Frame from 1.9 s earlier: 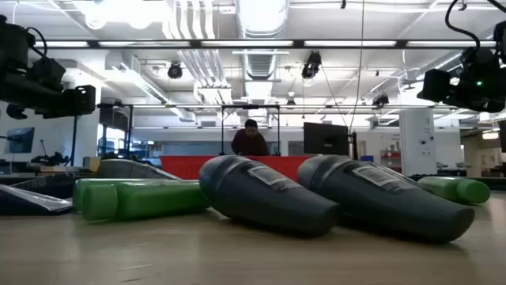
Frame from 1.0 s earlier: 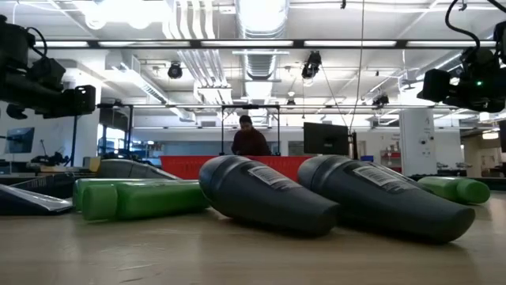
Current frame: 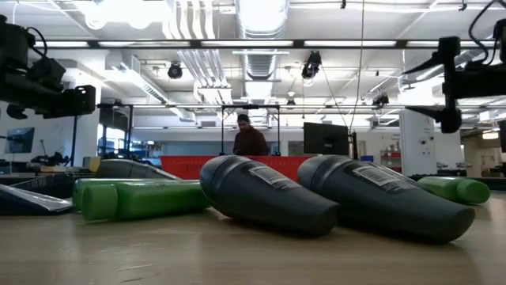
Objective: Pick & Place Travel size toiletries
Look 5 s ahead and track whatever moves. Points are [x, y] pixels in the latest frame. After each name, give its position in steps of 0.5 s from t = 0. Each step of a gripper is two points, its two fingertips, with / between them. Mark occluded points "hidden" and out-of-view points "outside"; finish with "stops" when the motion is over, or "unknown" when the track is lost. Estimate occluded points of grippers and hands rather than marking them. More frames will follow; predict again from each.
small green bottle: [452, 190] [452, 190] [452, 190] [452, 190] [460, 190] [465, 190] [428, 150] [319, 114] [297, 141] hidden hidden
robot's left gripper: [80, 117]/[89, 117] [80, 117]/[89, 117] [80, 117]/[89, 117] [80, 117]/[89, 117] [80, 117]/[89, 117] [80, 117]/[89, 117] [80, 117]/[89, 117] [80, 117]/[89, 117] [80, 118]/[89, 117] [80, 118]/[89, 117] [92, 114]/[99, 107]
robot's right gripper: [403, 73]/[404, 104] [384, 50]/[392, 86] [410, 97]/[453, 116] [417, 146]/[463, 151] [428, 190]/[488, 192] [451, 199]/[482, 205] [414, 152]/[424, 158] [312, 116]/[320, 122] [297, 144]/[300, 144] [279, 124]/[285, 124] [277, 108]/[289, 110]

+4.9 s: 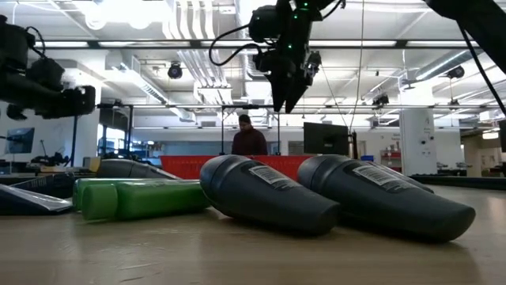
dark blue tube: [51, 187] [51, 187] [51, 187] [51, 187] [51, 187] [49, 187] [51, 176] [106, 141] [198, 126] [222, 146] hidden
robot's left gripper: [81, 117]/[91, 115] [102, 48]/[105, 38] [154, 78]/[158, 72] [102, 118]/[102, 111] [56, 153]/[42, 139] [65, 183]/[52, 186] [66, 203]/[58, 208] [139, 131]/[137, 129] [226, 125]/[225, 124] [231, 155]/[229, 157] [146, 103]/[127, 93]
robot's right gripper: [278, 109]/[289, 111] [277, 108]/[289, 111] [277, 108]/[289, 111] [286, 110]/[297, 112] [311, 93]/[320, 96] [340, 108]/[352, 109] [346, 118]/[358, 118] [337, 105]/[349, 107] [338, 100]/[353, 104] [343, 97]/[358, 102] [346, 98]/[360, 102]

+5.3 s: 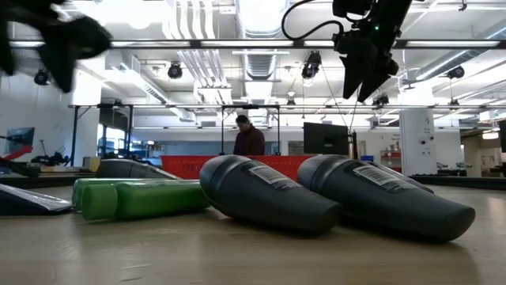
dark blue tube with white label: [19, 200] [19, 200] [19, 200] [16, 188] [161, 107] [211, 146] hidden hidden hidden hidden hidden
gray roll-on deodorant: [383, 184] [383, 184] [383, 184] [383, 184] [383, 184] [383, 184] [383, 184] [383, 184] [383, 184] [323, 104] [303, 119]
robot's left gripper: [68, 95]/[16, 80] outside outside outside [150, 119]/[147, 118] [196, 152]/[194, 154] [187, 138]/[181, 138] [180, 73]/[176, 68] [175, 75]/[169, 72] [169, 75]/[164, 70] [162, 79]/[167, 68]
robot's right gripper: [345, 98]/[359, 102] [345, 98]/[359, 102] [345, 98]/[359, 102] [346, 98]/[360, 103] [350, 99]/[365, 104] [354, 94]/[373, 102] [365, 112]/[398, 129] [343, 158]/[390, 168] [349, 204]/[384, 202] [298, 98]/[309, 110] [304, 129]/[299, 133]

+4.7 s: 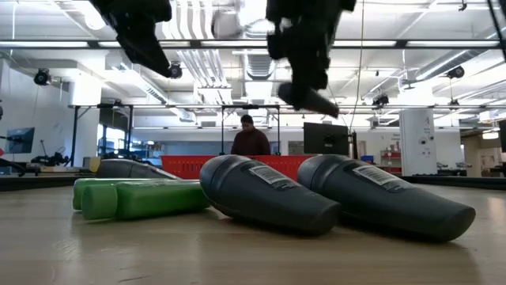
gray roll-on deodorant: [307, 99] [301, 133] hidden hidden hidden hidden hidden hidden hidden hidden hidden
gray roll-on deodorant: [139, 178] [139, 178] [139, 178] [139, 178] [139, 178] [148, 178] [157, 177] [166, 177] [173, 178] [176, 179] [193, 120]
gray roll-on deodorant: [266, 196] [266, 196] [266, 196] [266, 196] [266, 196] [266, 196] [271, 196] [279, 197] [286, 198] [291, 199] [293, 199]
robot's left gripper: [167, 76]/[167, 68] [152, 88]/[157, 79] [130, 116]/[129, 109] [129, 144]/[120, 133] [127, 138]/[121, 125] [128, 181]/[120, 184] [140, 201]/[129, 208] [148, 195]/[141, 200] [166, 187]/[159, 191] [177, 190]/[170, 193] [187, 138]/[184, 136]
robot's right gripper: [294, 103]/[297, 111] [293, 140]/[287, 143] [285, 126]/[283, 132] [313, 106]/[324, 114] [365, 113]/[376, 119] [386, 111]/[395, 121] [360, 103]/[371, 119] [352, 98]/[366, 117] [353, 101]/[366, 119] [351, 102]/[367, 120] [310, 59]/[330, 95]

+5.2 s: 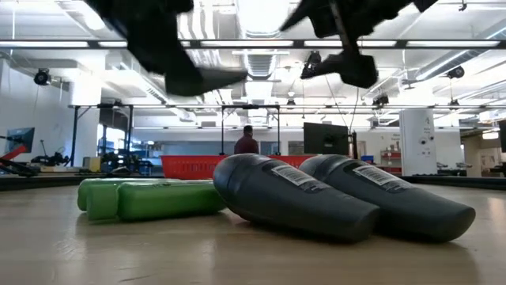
gray roll-on deodorant: [203, 81] [223, 42] [247, 44] [256, 45] [256, 49] [273, 99] [285, 131] hidden hidden hidden hidden
robot's left gripper: [200, 89]/[201, 83] [221, 54]/[222, 45] [251, 54]/[255, 47] [251, 56]/[255, 49] [249, 61]/[252, 55] [210, 90]/[211, 90] [193, 94]/[191, 94] [184, 106]/[181, 108] [180, 109]/[171, 106] [149, 142]/[137, 141] [134, 156]/[125, 154]
robot's right gripper: [281, 33]/[299, 76] [263, 12]/[278, 64] [257, 11]/[271, 64] [262, 23]/[271, 57] [264, 37]/[268, 52] [278, 86]/[285, 97] [290, 122]/[298, 131] [292, 138]/[306, 151] [307, 118]/[330, 137] [331, 102]/[351, 123] [340, 98]/[358, 118]

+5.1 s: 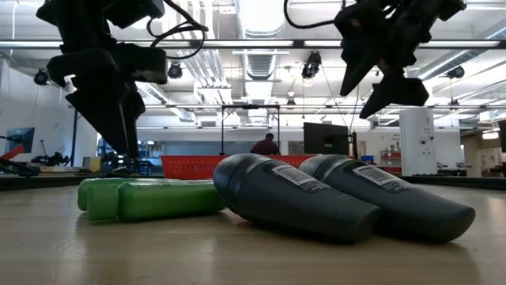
thin black comb: hidden hidden hidden hidden hidden hidden hidden hidden [177, 165] [190, 142] [202, 120]
robot's left gripper: [133, 156]/[124, 155] [140, 154]/[131, 151] [149, 169]/[146, 169] [161, 169]/[157, 171] [157, 178]/[154, 180] [148, 189]/[145, 192] [147, 193]/[144, 196] [149, 194]/[148, 195] [161, 174]/[160, 174] [180, 126]/[179, 126] [190, 128]/[189, 128]
robot's right gripper: [343, 96]/[360, 117] [342, 65]/[354, 91] [350, 81]/[363, 102] [347, 80]/[363, 105] [349, 89]/[364, 110] [350, 90]/[365, 111] [349, 89]/[366, 112] [350, 91]/[366, 111] stops

